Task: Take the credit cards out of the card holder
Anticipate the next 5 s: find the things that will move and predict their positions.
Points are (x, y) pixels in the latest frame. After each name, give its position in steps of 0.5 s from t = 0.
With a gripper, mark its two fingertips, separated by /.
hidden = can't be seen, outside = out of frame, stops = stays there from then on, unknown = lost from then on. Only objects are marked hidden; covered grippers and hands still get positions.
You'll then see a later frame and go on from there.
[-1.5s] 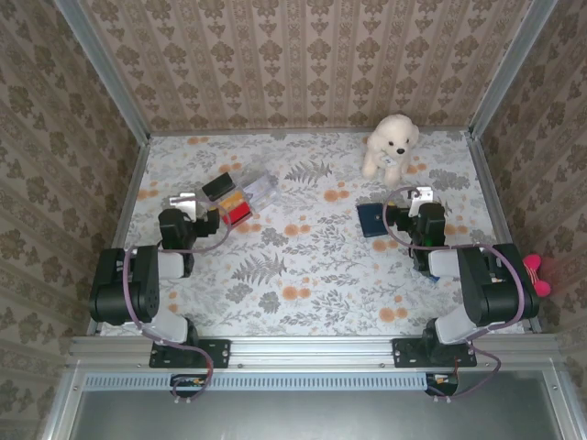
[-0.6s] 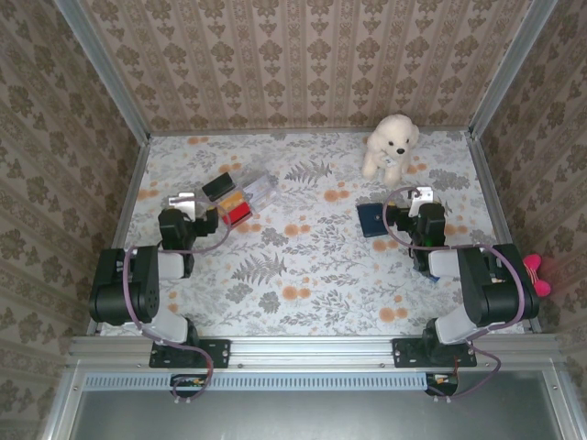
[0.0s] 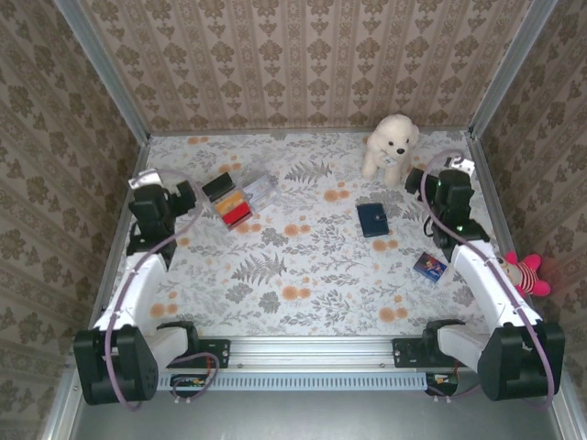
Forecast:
dark blue card holder: (372, 219) (372, 219) (372, 219) (370, 221) (361, 230) (352, 239) (340, 247) (323, 254) (318, 257) (320, 256) (323, 253)
robot's left gripper: (147, 198)/(180, 186) (180, 226)/(210, 213) (230, 240)/(262, 237) (240, 240)/(271, 236) (251, 243)/(281, 238) (271, 246)/(297, 237) (291, 247)/(305, 241) (294, 254)/(306, 248) (300, 262)/(310, 256) (306, 261)/(311, 257) (313, 253)/(314, 252)
robot's right gripper: (420, 172)/(453, 186) (386, 202)/(414, 217) (364, 217)/(392, 228) (365, 215)/(389, 220) (355, 233)/(375, 237) (346, 236)/(369, 240) (343, 242)/(357, 244) (325, 253)/(338, 254) (318, 257)/(330, 257) (319, 255)/(330, 256) (321, 244)/(334, 246)

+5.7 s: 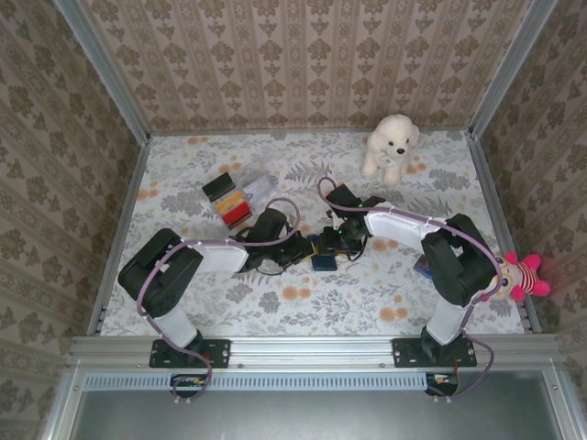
dark blue card holder: (323, 253) (320, 253) (318, 254) (318, 255) (325, 253) (333, 249) (321, 249) (309, 250) stops
robot's left gripper: (313, 253)/(314, 252) (309, 252)/(310, 252) (309, 253)/(309, 253) (300, 258)/(311, 251) (263, 242)/(286, 228) (246, 246)/(270, 231) (244, 249)/(269, 234) (268, 250)/(289, 242) (289, 247)/(299, 243) (289, 252)/(303, 247) (295, 253)/(310, 246)
robot's right gripper: (322, 253)/(336, 254) (341, 249)/(353, 249) (332, 248)/(342, 249) (336, 252)/(337, 252) (340, 240)/(340, 240) (342, 225)/(342, 225) (314, 232)/(315, 232) (335, 240)/(335, 240) (341, 245)/(341, 245) stops

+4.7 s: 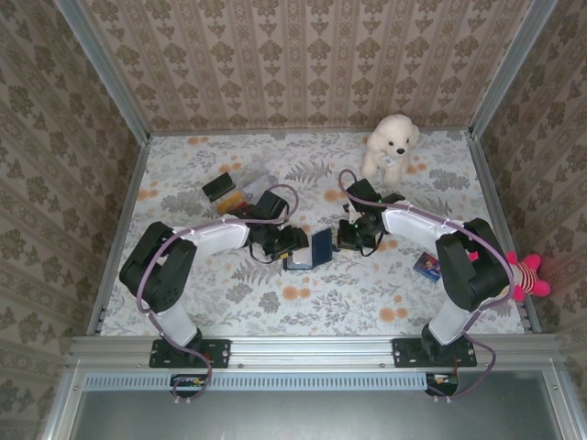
robot's left gripper: (291, 253)/(305, 247) (298, 251)/(312, 245) (311, 248)/(325, 242) (328, 244)/(336, 240) (328, 246)/(333, 245) (327, 251)/(329, 250) (297, 247)/(310, 243) (289, 254)/(301, 250) (293, 258)/(303, 255) (294, 256)/(302, 253) (293, 253)/(302, 250)
robot's right gripper: (340, 247)/(341, 247) (340, 249)/(340, 249) (339, 250)/(340, 250) (344, 237)/(350, 239) (341, 233)/(342, 234) (333, 246)/(334, 246) stops

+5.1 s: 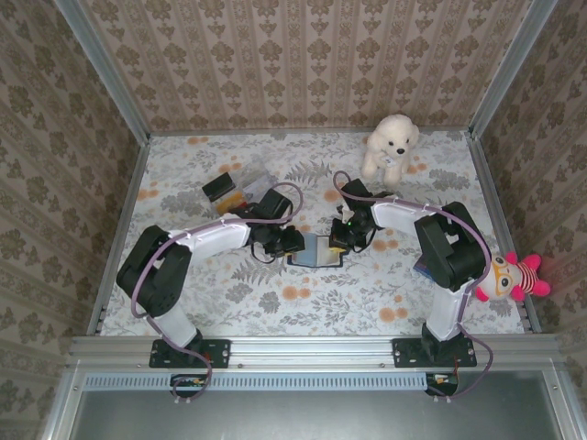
robot's left gripper: (294, 251)/(301, 249) (295, 254)/(303, 252) (312, 249)/(318, 247) (318, 250)/(326, 247) (315, 249)/(324, 246) (311, 249)/(316, 247) (308, 251)/(311, 250) (307, 253)/(310, 252) (293, 248)/(297, 247) (292, 255)/(294, 254) (294, 255)/(295, 254)
robot's right gripper: (332, 248)/(332, 248) (332, 249)/(332, 249) (332, 249)/(332, 249) (331, 248)/(332, 249) (334, 242)/(337, 243) (333, 241)/(338, 242) (334, 239)/(337, 240) (331, 245)/(334, 246) (325, 240)/(329, 241) (311, 252)/(314, 253) (313, 255)/(317, 256)

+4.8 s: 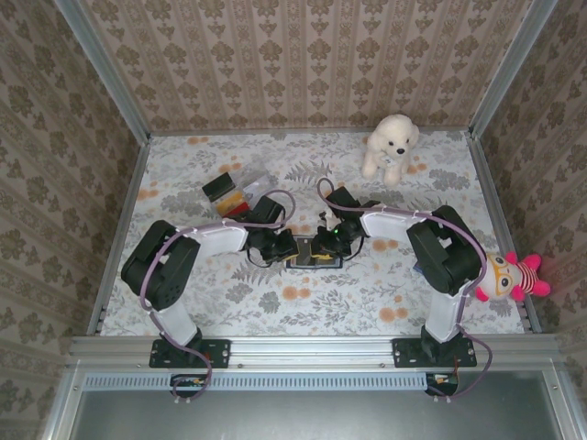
black credit card: (306, 252) (306, 252) (306, 252) (310, 253) (311, 253) (312, 254) (312, 251) (313, 235) (314, 219) (313, 210) (308, 206)
robot's left gripper: (294, 255)/(295, 254) (294, 255)/(296, 254) (294, 256)/(297, 255) (290, 259)/(296, 256) (299, 254)/(302, 252) (301, 257)/(303, 256) (300, 258)/(303, 256) (296, 256)/(304, 253) (285, 231)/(302, 217) (301, 217)/(307, 209) (306, 205)/(306, 204)
robot's right gripper: (313, 255)/(317, 256) (314, 255)/(319, 257) (314, 256)/(315, 256) (319, 256)/(320, 256) (319, 257)/(321, 257) (317, 256)/(321, 258) (321, 256)/(322, 256) (330, 251)/(330, 251) (325, 226)/(325, 226) (318, 211)/(318, 211) (317, 211)/(318, 214)

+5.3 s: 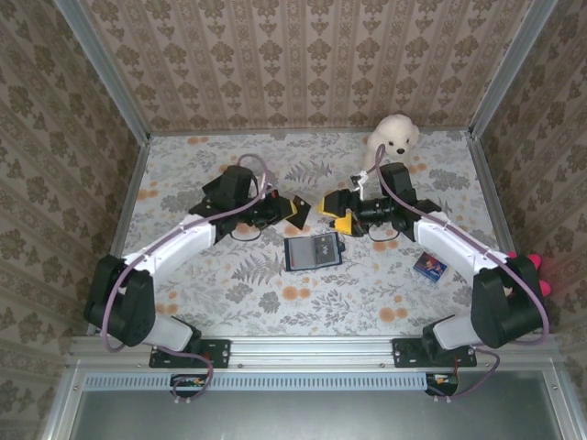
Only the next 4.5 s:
black credit card: (298, 212) (245, 190) (206, 177) (215, 177) (218, 184) stops
robot's left gripper: (294, 211)/(294, 211) (242, 193)/(242, 193) (203, 179)/(203, 179) (211, 172)/(211, 173) (216, 181)/(216, 181) (215, 181)/(217, 184) (213, 175)/(218, 181) (197, 156)/(218, 161) (180, 186)/(209, 178) (213, 222)/(240, 212)
robot's right gripper: (318, 210)/(330, 225) (334, 214)/(351, 229) (338, 214)/(355, 230) (338, 214)/(355, 231) (338, 214)/(355, 231) (338, 214)/(355, 231) (337, 214)/(355, 231) (319, 234)/(342, 240) (304, 248)/(328, 249) (314, 246)/(338, 246)

